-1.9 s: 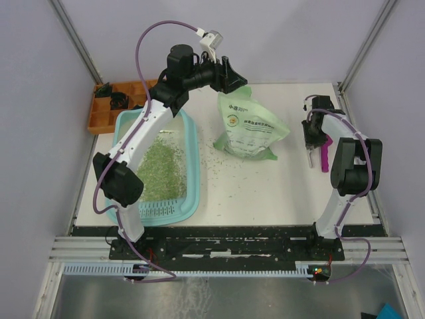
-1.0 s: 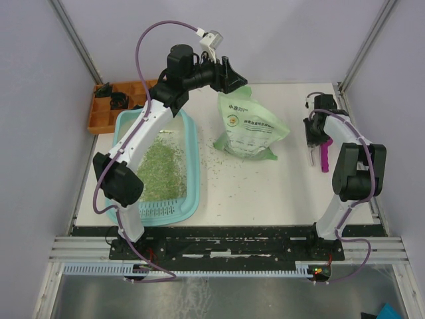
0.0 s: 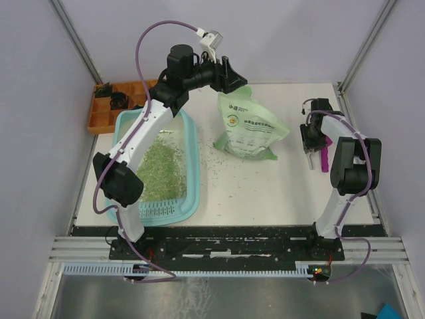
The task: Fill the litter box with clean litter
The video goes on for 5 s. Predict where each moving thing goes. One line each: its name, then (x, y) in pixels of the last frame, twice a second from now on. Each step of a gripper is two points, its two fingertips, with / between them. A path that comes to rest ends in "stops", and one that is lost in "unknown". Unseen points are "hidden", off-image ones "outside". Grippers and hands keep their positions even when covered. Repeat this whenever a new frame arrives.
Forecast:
white bag sealing clip: (309, 152) (308, 152) (308, 151) (310, 146) (313, 139) (315, 129) (309, 122) (307, 120) (305, 116) (303, 109) (302, 107)
robot's left gripper: (237, 76)/(247, 82) (237, 76)/(247, 82) (237, 76)/(248, 82) (237, 76)/(248, 82) (227, 81)/(243, 90) (226, 83)/(239, 100) (246, 104)/(251, 128) (246, 92)/(250, 115) (244, 92)/(248, 115) (241, 78)/(249, 100) (201, 34)/(215, 41)
robot's right gripper: (307, 152)/(315, 151) (307, 151)/(315, 150) (311, 147)/(312, 146) (312, 145)/(312, 145) (318, 132)/(318, 132) (322, 123)/(322, 123) (315, 116)/(315, 116) (313, 116)/(313, 116) (310, 114)/(310, 114) (308, 102)/(308, 102) (309, 100)/(309, 100)

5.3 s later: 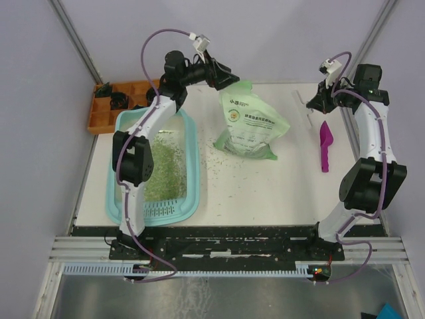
green litter bag: (250, 124) (250, 124) (249, 128) (248, 136) (247, 141) stops
white bag sealing clip: (303, 109) (303, 110) (298, 116) (287, 128) (278, 137) (271, 143) (265, 140) (269, 131) (279, 125) (276, 139) (276, 139)
robot's left gripper: (230, 70)/(238, 78) (231, 85)/(241, 93) (240, 99)/(240, 99) (234, 123)/(234, 123) (234, 127)/(234, 127) (233, 126)/(233, 126) (232, 125)/(232, 125) (232, 125)/(232, 125) (232, 125)/(232, 125) (231, 124)/(232, 124) (223, 112)/(230, 114)
robot's right gripper: (309, 103)/(309, 103) (309, 105)/(309, 105) (306, 105)/(306, 105) (287, 124)/(287, 124) (278, 127)/(278, 127) (274, 134)/(274, 134) (269, 130)/(269, 130) (270, 120)/(270, 120) (283, 119)/(283, 119) (277, 132)/(277, 132) (277, 132)/(277, 132)

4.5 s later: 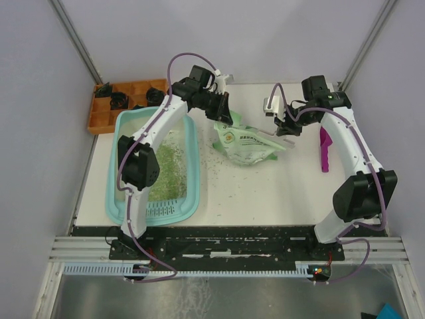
white bag sealing clip: (276, 139) (276, 139) (276, 139) (276, 140) (276, 140) (276, 140) (276, 141) (276, 141) (289, 141) (302, 147) (304, 149)
robot's left gripper: (231, 123)/(232, 124) (221, 109)/(229, 112) (227, 93)/(236, 105) (233, 127)/(238, 144) (237, 120)/(241, 138) (244, 125)/(247, 143) (245, 130)/(246, 146) (244, 136)/(244, 138) stops
robot's right gripper: (277, 132)/(277, 132) (277, 132)/(277, 132) (277, 132)/(277, 132) (277, 133)/(277, 133) (276, 134)/(276, 134) (276, 134)/(276, 134) (277, 134)/(277, 134) (277, 135)/(277, 135) (295, 123)/(295, 123) (305, 144)/(305, 144) (306, 143)/(306, 143)

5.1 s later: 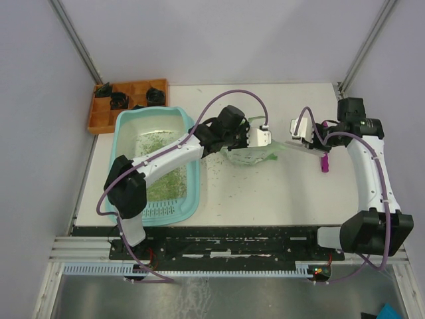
white bag sealing clip: (305, 148) (301, 148) (293, 146) (291, 142) (288, 139) (286, 140) (286, 141) (284, 140) (281, 139) (278, 139) (272, 138)
robot's right gripper: (306, 143)/(306, 143) (303, 144)/(303, 144) (299, 144)/(299, 144) (297, 140)/(297, 140) (300, 135)/(300, 135) (298, 136)/(298, 136) (295, 139)/(295, 139) (291, 138)/(291, 138) (284, 138)/(284, 138) (279, 137)/(279, 137) (272, 138)/(272, 138)

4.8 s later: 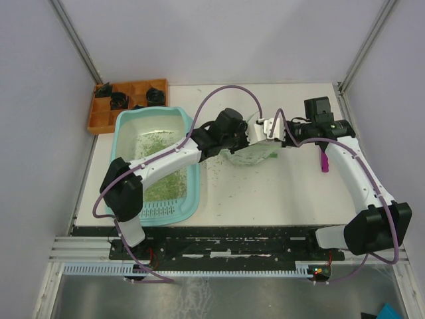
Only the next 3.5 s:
white bag sealing clip: (274, 138) (269, 138) (266, 137) (263, 137) (266, 140) (267, 142) stops
robot's left gripper: (246, 141)/(246, 141) (246, 141)/(246, 141) (244, 141)/(244, 141) (241, 140)/(242, 144) (244, 132)/(248, 144) (248, 109)/(258, 127) (181, 64)/(202, 72) (164, 76)/(184, 77)
robot's right gripper: (274, 138)/(274, 138) (270, 139)/(270, 139) (268, 137)/(268, 137) (266, 145)/(266, 132) (269, 145)/(270, 129) (292, 121)/(303, 110) (312, 89)/(327, 86) (304, 92)/(322, 94)

